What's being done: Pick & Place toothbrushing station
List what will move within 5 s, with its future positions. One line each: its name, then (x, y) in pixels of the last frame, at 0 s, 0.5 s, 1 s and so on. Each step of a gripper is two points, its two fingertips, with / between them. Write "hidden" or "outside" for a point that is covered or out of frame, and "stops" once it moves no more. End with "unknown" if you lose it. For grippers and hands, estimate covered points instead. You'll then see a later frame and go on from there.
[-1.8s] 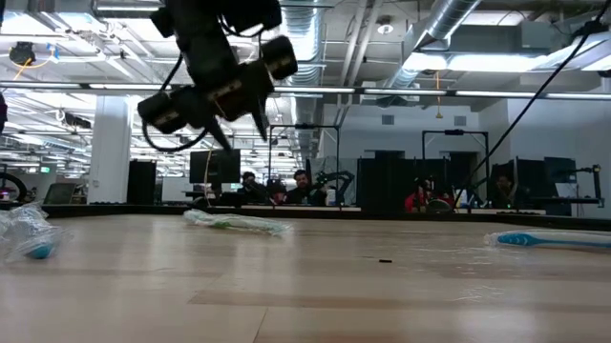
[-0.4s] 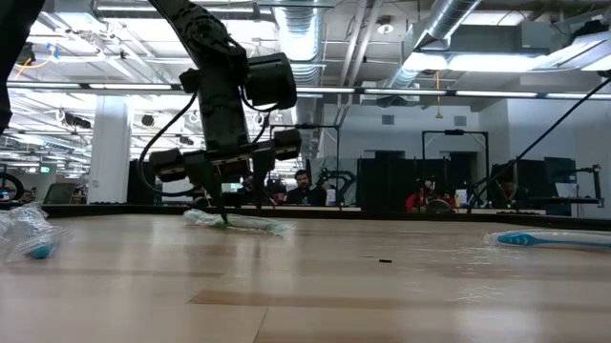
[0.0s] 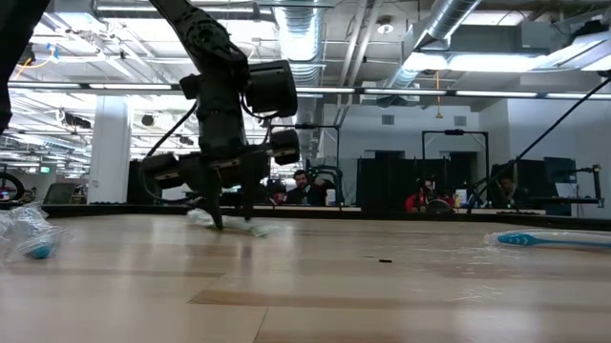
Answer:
green toothbrush in clear wrapper: (232, 223) (227, 224) (227, 224) (227, 224) (227, 224) (188, 226) (173, 227) (172, 227) (172, 227) (191, 224) (231, 212)
robot's left gripper: (220, 229)/(245, 224) (190, 204)/(214, 198) (267, 198)/(282, 191) (264, 210)/(264, 210) (246, 217)/(246, 217) (185, 223)/(185, 223) (180, 197)/(185, 196) (154, 208)/(197, 204) (129, 232)/(173, 232) (152, 237)/(154, 237) (217, 228)/(219, 228)

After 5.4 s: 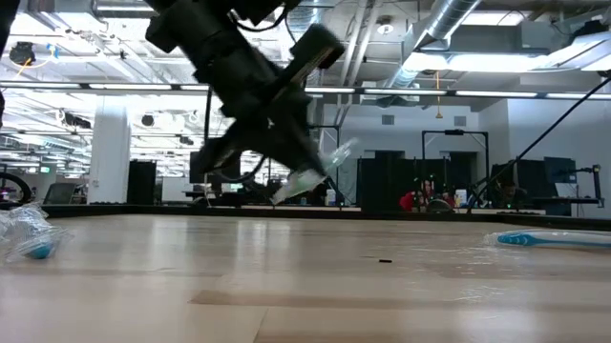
green toothbrush in clear wrapper: (314, 173) (361, 84) (330, 15) (302, 34) (317, 36) (346, 41) (354, 42) (357, 43) (360, 44) (360, 48) (359, 50)
robot's left gripper: (318, 180)/(319, 178) (372, 94)/(373, 92) (321, 37)/(322, 35) (291, 49)/(291, 48) (293, 69)/(293, 67) (322, 73)/(322, 72) (331, 74)/(331, 72) (335, 72)/(336, 71) (336, 76)/(336, 75) (332, 76)/(333, 75) (328, 81)/(329, 80)
robot's right gripper: outside outside outside outside outside outside/(444, 0) outside/(436, 16) outside/(415, 7) outside/(412, 14) (384, 5)/(399, 34) (386, 10)/(396, 31)

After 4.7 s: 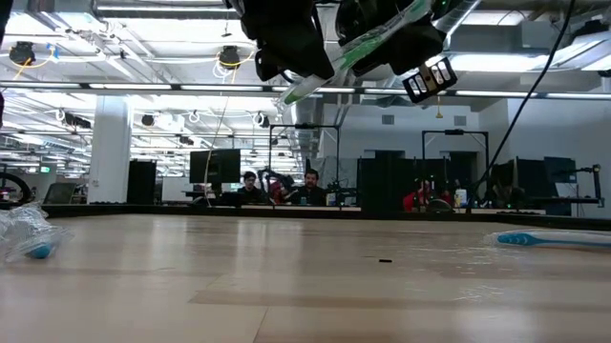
green toothbrush in clear wrapper: (359, 50) (359, 50) (362, 47) (370, 40) (418, 28) (465, 16) hidden hidden hidden hidden hidden
robot's left gripper: (328, 81)/(329, 80) (328, 81)/(329, 80) (329, 82)/(330, 77) (323, 83)/(332, 62) (308, 35)/(321, 7) (290, 66)/(303, 43) (287, 77)/(299, 55) (289, 75)/(301, 52) (290, 74)/(302, 51) stops
robot's right gripper: outside/(402, 29) (386, 16)/(393, 30) (389, 22)/(392, 30) (408, 24)/(409, 26) (485, 23)/(486, 25) outside outside outside outside stops

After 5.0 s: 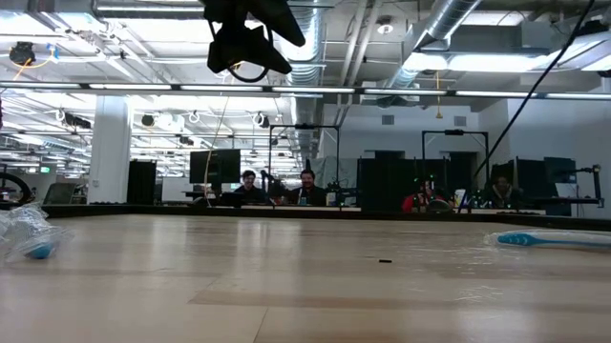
robot's left gripper: (291, 71)/(303, 46) (308, 52)/(321, 23) outside outside outside outside outside outside outside outside outside

